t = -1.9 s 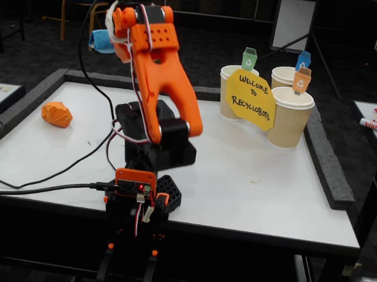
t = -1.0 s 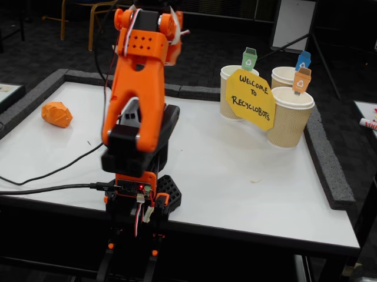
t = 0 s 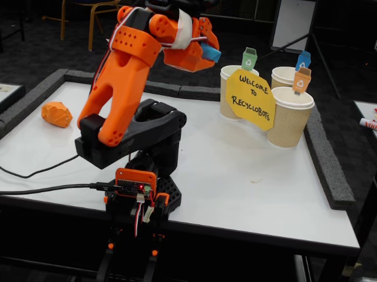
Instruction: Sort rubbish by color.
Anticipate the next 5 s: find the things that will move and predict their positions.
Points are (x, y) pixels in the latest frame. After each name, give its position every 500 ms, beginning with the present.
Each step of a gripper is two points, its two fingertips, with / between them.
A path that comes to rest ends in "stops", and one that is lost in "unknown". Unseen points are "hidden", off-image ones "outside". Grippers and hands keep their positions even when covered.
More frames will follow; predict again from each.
blue crumpled paper: (209, 52) (209, 48) (209, 43) (219, 28) (240, 21) (268, 27) (283, 41) (291, 48) (296, 49) hidden hidden
gripper: (269, 79)/(270, 76) (270, 71)/(271, 68) (270, 68)/(271, 65) (279, 49)/(280, 46) (303, 47)/(305, 44) (332, 55)/(334, 53) (347, 64)/(348, 62) (353, 73)/(354, 71) (361, 74)/(371, 55) (363, 70)/(364, 68) (355, 80)/(362, 69)

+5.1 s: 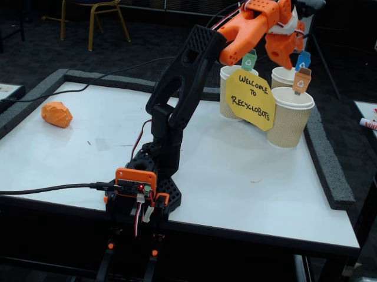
gripper: (351, 85)/(356, 76) (340, 55)/(340, 55) (307, 63)/(307, 63) (275, 76)/(276, 75) (269, 87)/(269, 86) (233, 90)/(234, 90) (174, 88)/(174, 87) (153, 94)/(153, 93) (145, 95)/(144, 94) (140, 116)/(140, 114) (132, 125)/(131, 123)

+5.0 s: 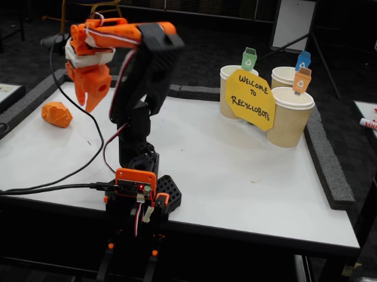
orange crumpled paper: (57, 115) (55, 114) (53, 113) (53, 113) (51, 110) (50, 102) (54, 82) (66, 54) (88, 33) (133, 38) (177, 43)
gripper: (132, 125)/(131, 123) (123, 131)/(118, 124) (105, 124)/(96, 114) (102, 131)/(90, 118) (110, 128)/(103, 117) (108, 121)/(107, 119) (115, 97)/(114, 95) (131, 73)/(130, 70) (154, 58)/(153, 55) (177, 60)/(177, 57) (230, 61)/(230, 58)

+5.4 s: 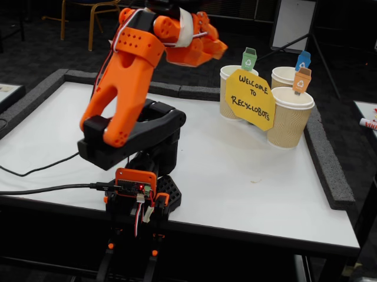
orange crumpled paper: (212, 46) (221, 49) (237, 53) (265, 56) (291, 72) (297, 77) (288, 97) (284, 105) stops
gripper: (268, 71)/(269, 68) (282, 77)/(284, 73) (286, 84)/(287, 81) (322, 84)/(324, 81) (351, 100)/(353, 97) (356, 100)/(358, 98) (349, 106)/(361, 93) (346, 88)/(347, 87) (313, 81)/(313, 81) (297, 81)/(297, 81) (257, 74)/(257, 74)

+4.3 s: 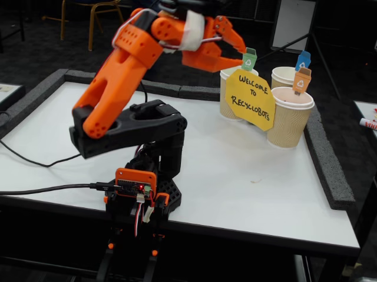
gripper: (298, 80)/(298, 80) (281, 75)/(281, 75) (229, 74)/(229, 74) (192, 74)/(192, 74) (162, 78)/(162, 78) (173, 80)/(173, 80) (235, 87)/(235, 87) (269, 99)/(269, 99) (270, 87)/(270, 87) (270, 74)/(270, 74) (251, 74)/(251, 74)

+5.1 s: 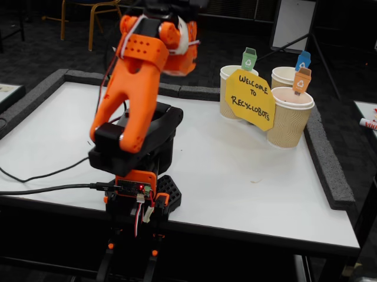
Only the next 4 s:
gripper: (244, 82)/(244, 82) (229, 127)/(229, 127) (222, 137)/(222, 137) (220, 142)/(220, 142) (217, 151)/(217, 150) stops

